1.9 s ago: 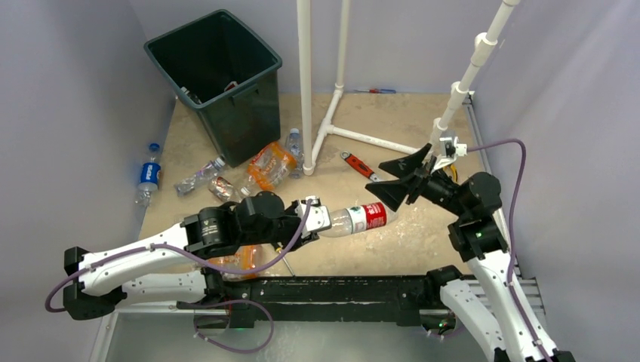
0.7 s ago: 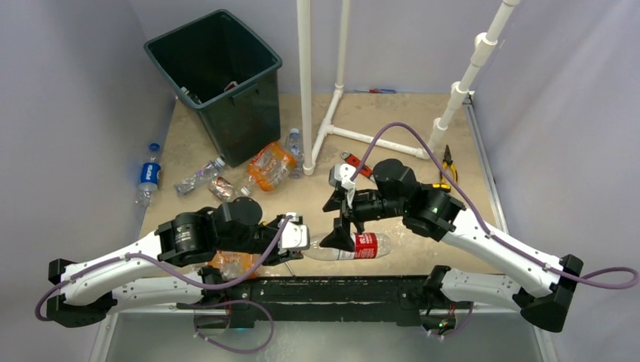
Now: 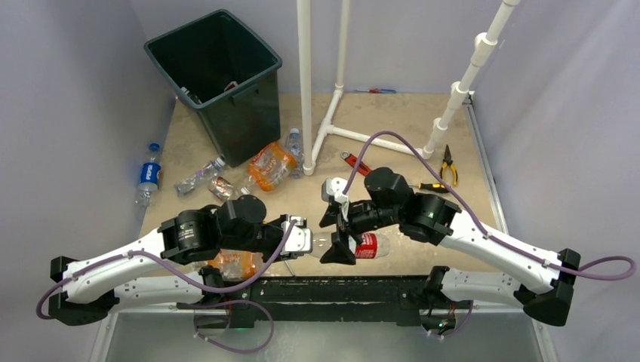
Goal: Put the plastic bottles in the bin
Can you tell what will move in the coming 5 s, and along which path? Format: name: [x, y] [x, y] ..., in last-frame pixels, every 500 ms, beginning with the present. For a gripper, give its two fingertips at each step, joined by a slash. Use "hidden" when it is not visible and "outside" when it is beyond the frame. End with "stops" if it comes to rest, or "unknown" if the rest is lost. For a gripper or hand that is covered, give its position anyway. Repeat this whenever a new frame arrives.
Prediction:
clear bottle with red cap and red-white label: [345, 246] [342, 242] [340, 242] [335, 235] [324, 219] [321, 206] [326, 201] [334, 200] [340, 198] [335, 197] [335, 199]
robot's left gripper: [304, 240]/[303, 253] [303, 233]/[303, 246] [304, 233]/[303, 246] [296, 200]/[304, 240] [256, 172]/[281, 205] [273, 182]/[294, 213] [284, 182]/[304, 215] [309, 187]/[325, 224] [318, 192]/[329, 235] [334, 199]/[341, 242] [342, 202]/[346, 242]
robot's right gripper: [320, 260]/[319, 226] [316, 261]/[317, 228] [318, 253]/[321, 230] [316, 247]/[317, 226] [307, 226]/[309, 204] [303, 203]/[307, 183] [310, 198]/[314, 180] [322, 196]/[326, 177] [327, 192]/[329, 175] [325, 193]/[324, 176] [325, 198]/[323, 179]

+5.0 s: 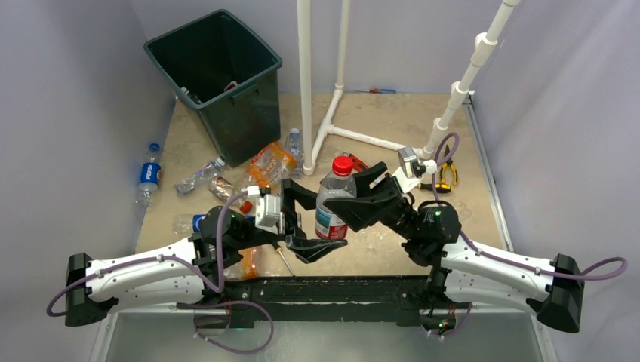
clear bottle with red cap and red-white label: [335, 199] [336, 204] [333, 206] [313, 205] [289, 201] [292, 201] [295, 199] [297, 195] [299, 190] [299, 190] [315, 193]
robot's left gripper: [342, 203]/[347, 241] [349, 212]/[350, 229] [344, 214]/[346, 231] [328, 212]/[330, 228] [299, 204]/[304, 219] [305, 207]/[310, 221] [306, 208]/[311, 221] [311, 206]/[317, 220] [308, 197]/[315, 211] [307, 197]/[313, 211] [320, 200]/[326, 214]
robot's right gripper: [325, 198]/[323, 180] [330, 202]/[325, 184] [326, 209]/[322, 179] [323, 203]/[327, 172] [315, 192]/[327, 164] [329, 178]/[344, 155] [324, 175]/[340, 148] [326, 177]/[341, 148] [336, 173]/[350, 142] [331, 175]/[345, 145] [328, 172]/[342, 144]

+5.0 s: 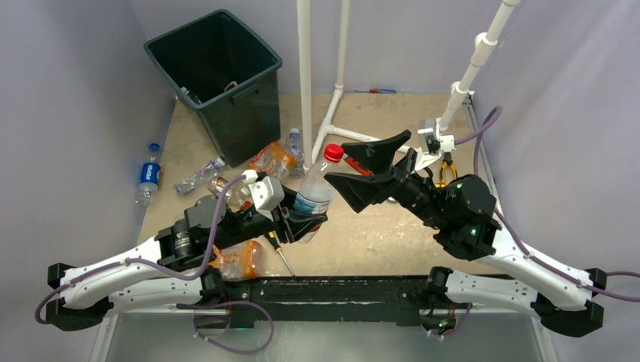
clear bottle with red cap and red-white label: [316, 193] [314, 194] [317, 191] [274, 165] [230, 102] [220, 84] [219, 82] [219, 80] hidden hidden hidden
robot's left gripper: [321, 201]/[327, 215] [321, 204]/[326, 218] [299, 190]/[317, 223] [191, 180]/[211, 183] [173, 196]/[192, 184] [174, 193]/[195, 181] [177, 191]/[199, 180] [180, 191]/[202, 179] [186, 189]/[208, 179] [207, 191]/[230, 181] [237, 198]/[266, 191]
robot's right gripper: [327, 171]/[342, 144] [317, 162]/[325, 150] [320, 160]/[326, 150] [284, 132]/[291, 121] [239, 80]/[251, 69] [202, 67]/[216, 59] [215, 43]/[229, 36] [212, 61]/[232, 52] [199, 60]/[232, 42] [276, 157]/[299, 128] [330, 190]/[355, 182]

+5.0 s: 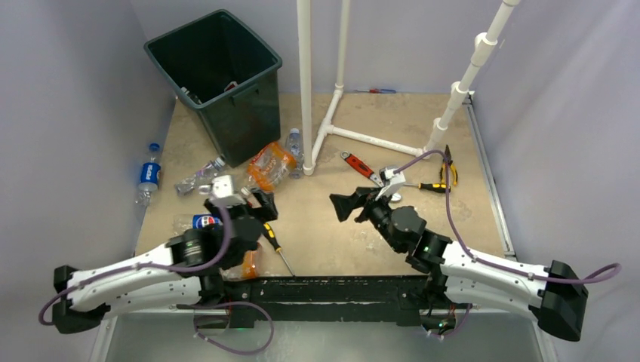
crushed orange-label bottle with white cap: [269, 168] [269, 168] [269, 168] [269, 168] [269, 168] [269, 168] [272, 172] [279, 185] [287, 197] [307, 203] [317, 192]
small clear crushed bottle: [294, 153] [294, 153] [294, 153] [294, 153] [294, 153] [294, 153] [293, 156] [288, 164] [284, 173] [286, 179] [289, 182]
yellow and black screwdriver: [276, 247] [276, 247] [276, 247] [276, 247] [276, 247] [276, 247] [277, 249] [280, 254] [283, 260] stops
robot's left gripper: [241, 199]/[271, 192] [253, 200]/[284, 197] [265, 194]/[294, 194] [222, 193]/[251, 186] [206, 199]/[232, 191] [205, 200]/[231, 192] [205, 201]/[229, 192] [205, 201]/[229, 192] [205, 201]/[229, 192] [233, 187]/[263, 185] [275, 184]/[299, 199]
robot's right gripper: [331, 195]/[356, 188] [338, 204]/[359, 200] [325, 214]/[345, 210] [289, 212]/[303, 211] [282, 187]/[293, 194] [276, 172]/[283, 182] [271, 168]/[275, 178] [269, 175]/[270, 179] [289, 195]/[291, 198] [321, 219]/[325, 220] [323, 191]/[328, 186]

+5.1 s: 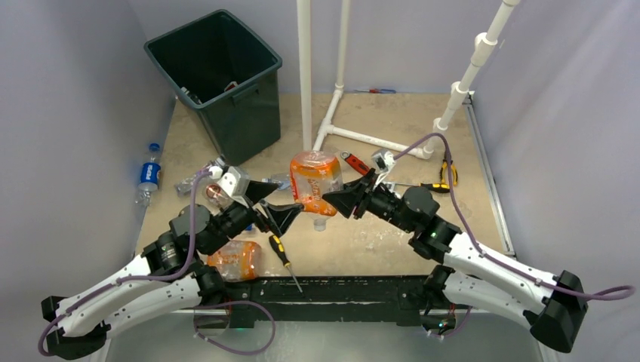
crushed orange-label bottle with white cap: [317, 186] [323, 209] [327, 222] [329, 230] [329, 229] [322, 215] [313, 204] [308, 200] [313, 200] [318, 211] [313, 226]
robot's left gripper: [280, 184]/[303, 204] [286, 174]/[306, 208] [316, 192]/[323, 233] [327, 211]/[326, 239] [332, 216]/[330, 241] [303, 190]/[310, 213] [296, 184]/[300, 204] [292, 181]/[297, 200] [289, 180]/[298, 204] [291, 177]/[305, 213] [325, 215]/[326, 225]
robot's right gripper: [324, 194]/[329, 189] [334, 214]/[339, 206] [339, 230]/[341, 219] [339, 238]/[340, 227] [340, 239]/[344, 203] [374, 203]/[385, 173] [371, 197]/[377, 169] [352, 194]/[352, 178] [352, 193]/[352, 182] [346, 198]/[348, 185] [339, 214]/[340, 200]

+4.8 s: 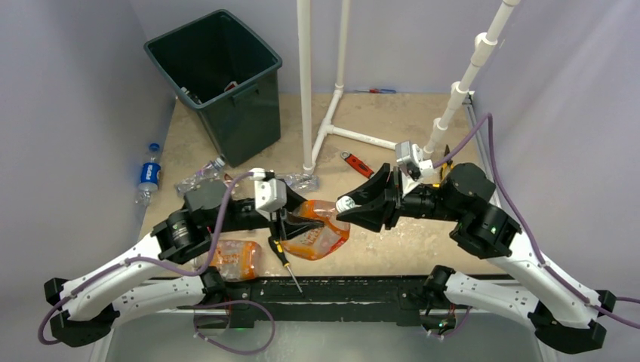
crushed orange-label bottle with white cap: [316, 228] [307, 223] [313, 212] [313, 201] [312, 199] [314, 198] [316, 196] [316, 194] [299, 172] [250, 111] [206, 58]
robot's left gripper: [322, 210]/[324, 223] [307, 206]/[309, 217] [313, 193]/[315, 203] [308, 182]/[310, 192] [308, 180]/[310, 190] [293, 165]/[305, 196] [295, 122]/[318, 149] [320, 144]/[330, 156] [298, 135]/[307, 142] [223, 72]/[239, 73] [184, 13]/[197, 11]
robot's right gripper: [337, 211]/[338, 198] [346, 225]/[351, 185] [329, 222]/[329, 183] [313, 226]/[310, 190] [308, 220]/[305, 199] [312, 214]/[312, 200] [309, 211]/[311, 199] [310, 207]/[313, 195] [307, 217]/[316, 187] [325, 228]/[332, 196] [337, 239]/[344, 209]

